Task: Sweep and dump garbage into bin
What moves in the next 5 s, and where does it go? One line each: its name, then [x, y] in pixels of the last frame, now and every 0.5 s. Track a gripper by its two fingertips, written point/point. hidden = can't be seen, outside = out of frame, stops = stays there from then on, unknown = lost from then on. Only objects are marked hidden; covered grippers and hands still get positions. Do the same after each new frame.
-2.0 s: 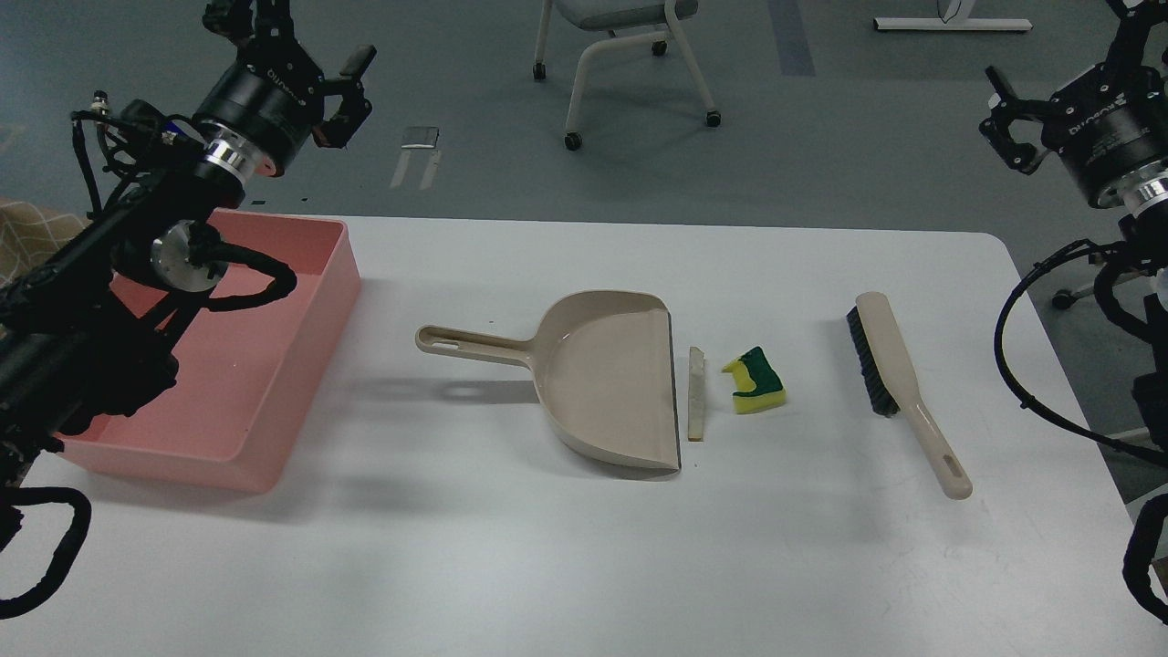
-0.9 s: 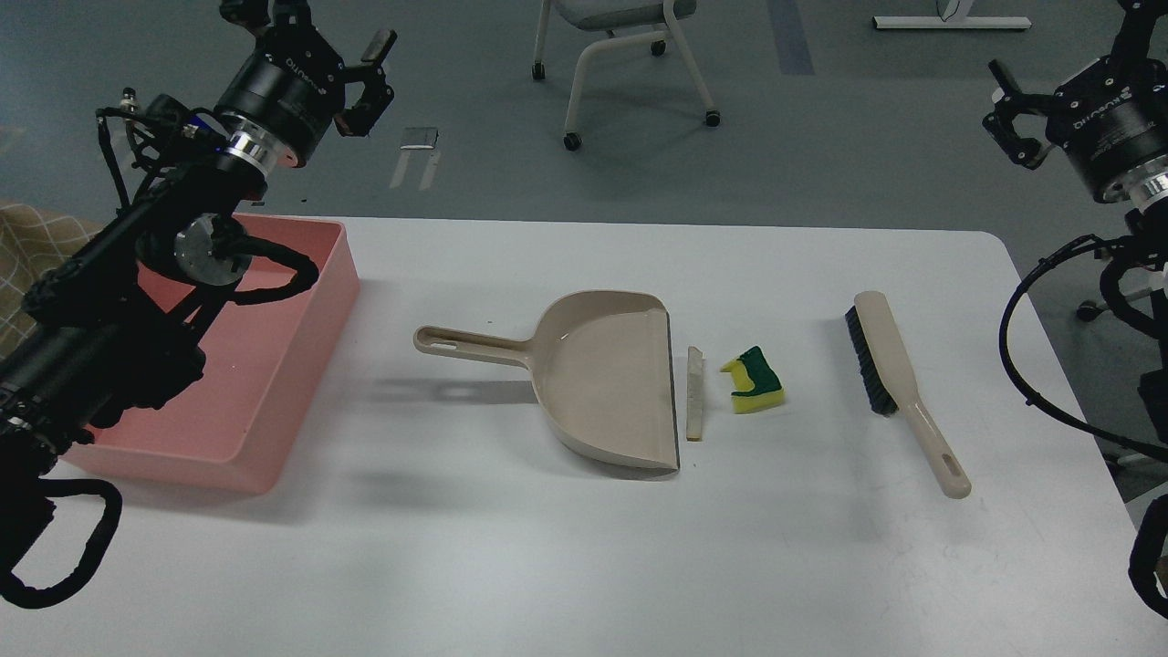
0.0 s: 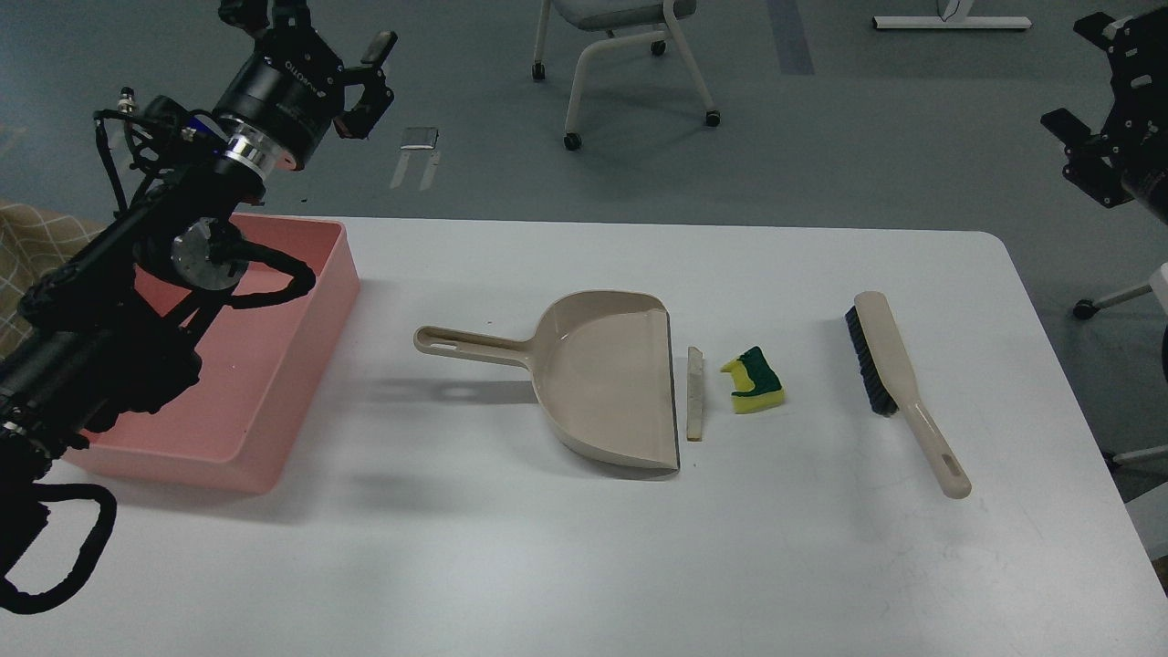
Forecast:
robot's left gripper: outside/[384, 30] outside/[383, 29] outside/[385, 32] outside/[383, 33] outside/[381, 33] outside/[374, 23] outside/[368, 30] outside/[348, 23] outside/[342, 14] outside outside
robot's right gripper: [1087, 19]/[1056, 107] [981, 202]/[1041, 230] [915, 334]/[987, 352] [908, 379]/[979, 394] [913, 403]/[973, 417] [887, 410]/[946, 424] [875, 412]/[946, 427] [883, 423]/[936, 430] [891, 423]/[929, 427] [878, 427]/[922, 430] [878, 431]/[918, 433]

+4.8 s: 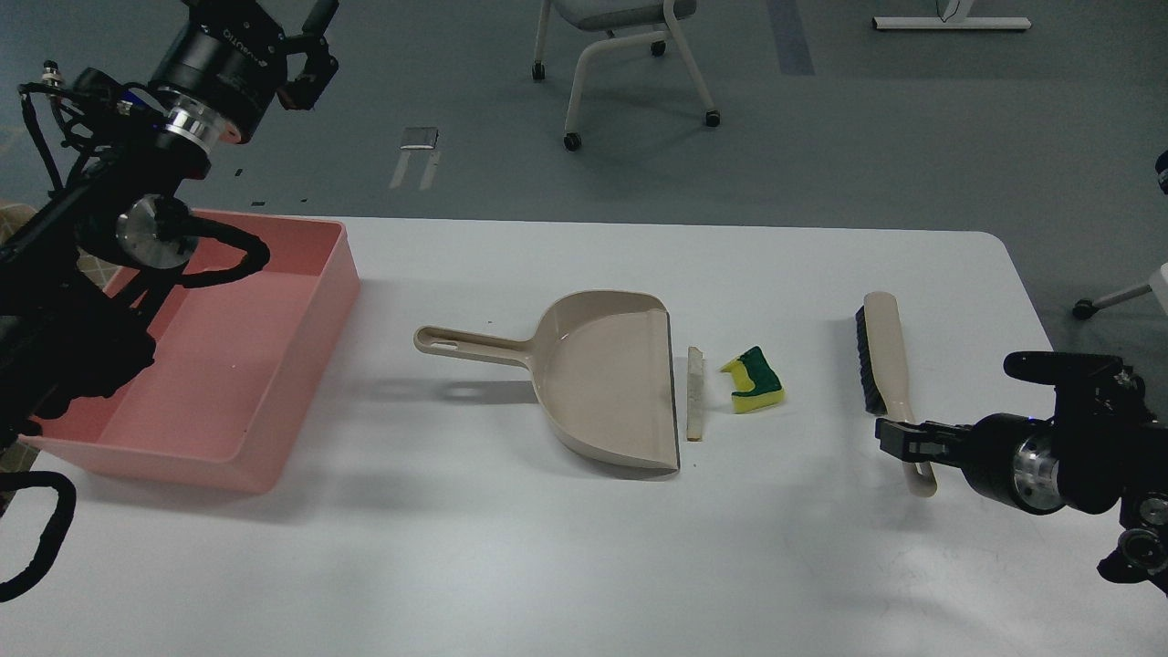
beige hand brush with black bristles: [891, 381] [893, 383] [897, 375] [904, 358] [909, 345] [910, 339] [917, 331] [913, 340] stops
robot's left gripper: outside outside outside outside/[326, 16] [331, 131]/[364, 215] [443, 294]/[449, 360] [456, 334]/[452, 388] [459, 321]/[456, 374] [464, 317]/[460, 367] [467, 309]/[463, 355] [471, 301]/[469, 338]
robot's right gripper: [875, 431]/[921, 434] [898, 434]/[914, 435] [910, 437]/[910, 437] [923, 407]/[923, 407] [921, 406]/[921, 406] [924, 398]/[924, 398] [927, 392]/[927, 392] [926, 400]/[926, 400] stops

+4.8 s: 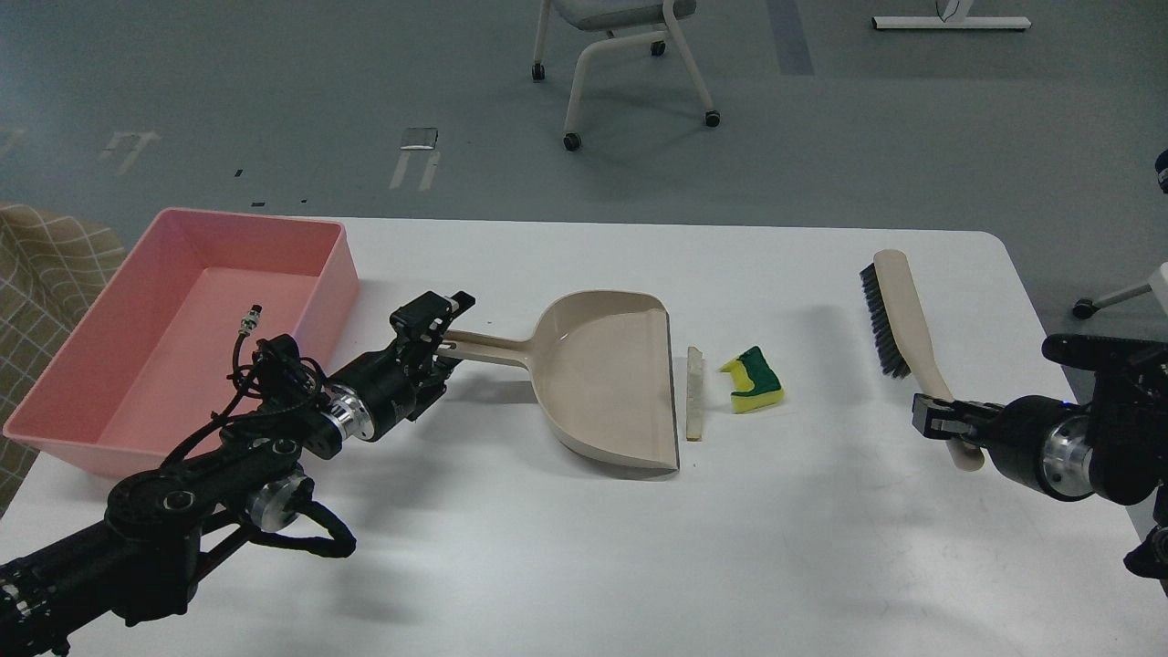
beige hand brush with black bristles: [911, 347] [912, 347] [911, 349] [910, 349] [909, 349] [898, 396] [853, 414] [731, 375] [678, 350] [684, 352] [667, 381]
yellow and green sponge piece: [754, 381] [754, 381] [754, 381] [754, 381] [754, 381] [754, 381] [754, 381] [651, 355] [596, 343] [590, 338] [586, 335]
triangular bread slice: [695, 392] [695, 392] [695, 392] [695, 392] [695, 392] [695, 392] [695, 392] [665, 394] [656, 388] [639, 384] [608, 386]
robot's left gripper: [468, 301]/[465, 342] [476, 302]/[474, 342] [475, 306]/[474, 345] [485, 314]/[482, 341] [490, 326]/[488, 338] stops
robot's right gripper: [922, 407]/[922, 407] [924, 406]/[924, 406] [923, 407]/[923, 407] [921, 407]/[921, 407] [920, 407]/[920, 407] [912, 452]/[912, 452] [869, 475]/[869, 475] [749, 448]/[749, 448] [674, 422]/[674, 422] [750, 417]/[750, 417] [723, 477]/[723, 477]

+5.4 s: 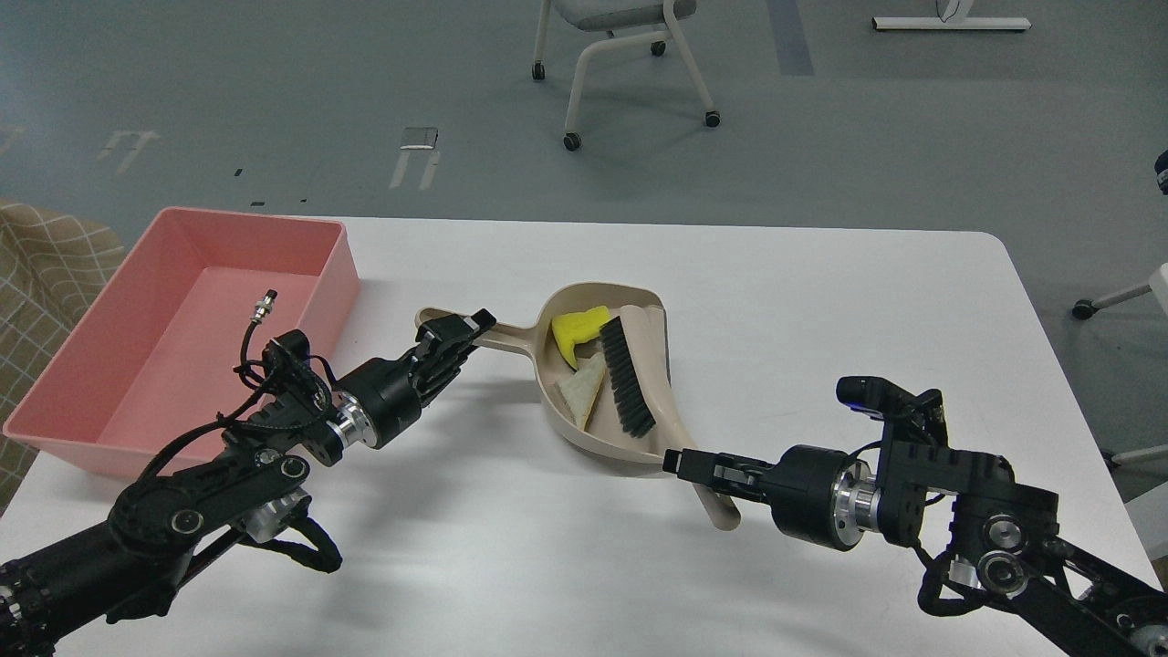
beige dustpan: [586, 365] [586, 362] [593, 338] [572, 278] [487, 238] [366, 218] [243, 230] [101, 242] [77, 208] [107, 132] [250, 87]
beige hand brush with black bristles: [653, 403] [720, 377] [861, 373] [934, 401] [941, 407] [934, 403] [936, 400] [931, 398] [919, 390] [916, 387] [930, 386]
yellow and green sponge piece: [582, 332] [587, 330] [592, 309] [572, 251] [487, 219] [368, 201] [258, 212] [139, 222] [237, 269] [293, 287] [305, 285]
triangular bread slice: [584, 387] [584, 384] [591, 363] [572, 307] [487, 274] [371, 253] [260, 263] [133, 276] [201, 288] [255, 298] [277, 305]
robot's left gripper: [488, 320]/[485, 328] [491, 317]/[488, 326] [483, 302]/[482, 312] [455, 248]/[455, 259] [349, 197]/[351, 210] [210, 190]/[215, 205] [61, 197]/[65, 213] outside outside outside outside
robot's right gripper: [671, 466]/[671, 466] [734, 433]/[734, 433] [870, 426]/[870, 426] [965, 461]/[965, 461] [958, 465]/[958, 465] [948, 460]/[948, 460] [951, 457]/[951, 457] [947, 455]/[947, 455] [928, 453]/[928, 453] [909, 447]/[909, 447] [948, 444]/[948, 444]

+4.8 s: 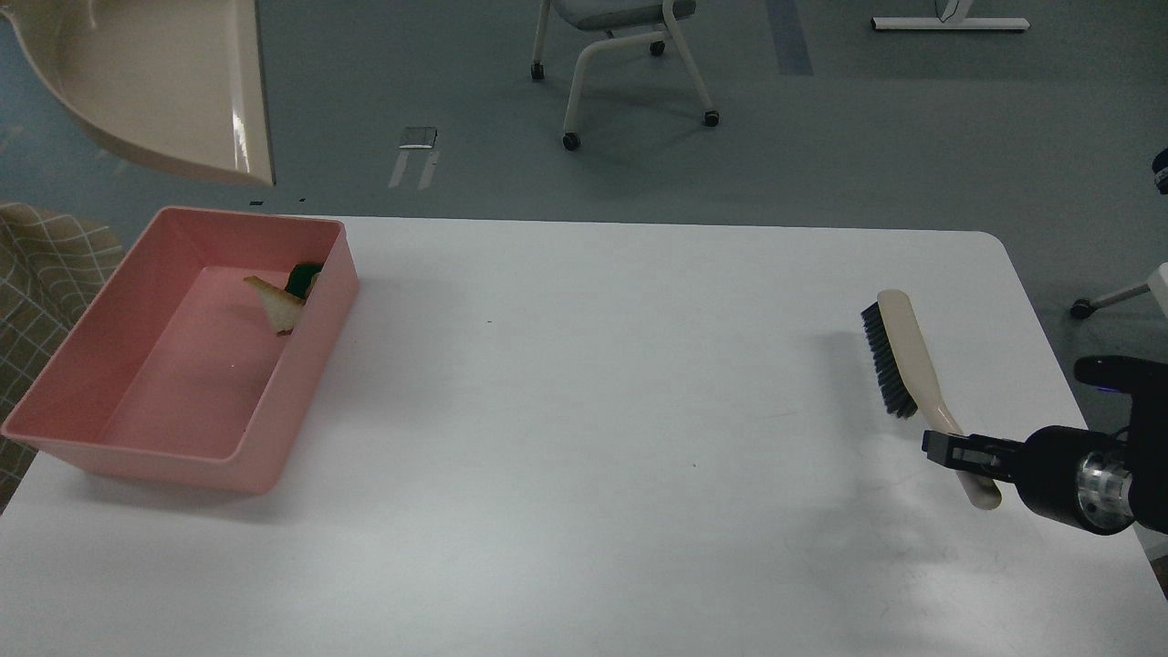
beige dustpan: [141, 69] [422, 143] [593, 268] [619, 359] stops
beige hand brush with black bristles: [918, 387] [943, 384] [954, 380] [967, 380] [969, 388] [961, 396] [953, 406] [956, 419] stops
robot's left gripper: outside [289, 93]/[293, 111] [507, 242]/[504, 256] [517, 308]/[512, 326] [511, 302]/[501, 335] [482, 283]/[472, 321] [471, 269]/[462, 310] [443, 266]/[433, 307] [401, 228]/[393, 274] [342, 76]/[356, 144] [273, 5]/[318, 80]
robot's right gripper: [926, 445]/[926, 445] [957, 443]/[957, 443] [972, 436]/[972, 436] [984, 440]/[984, 440] [985, 446]/[987, 446] [962, 454]/[978, 456] [952, 456]/[992, 461] [959, 420]/[1017, 429] [998, 267]/[1069, 297] [1129, 35]/[1090, 128] outside/[931, 37]

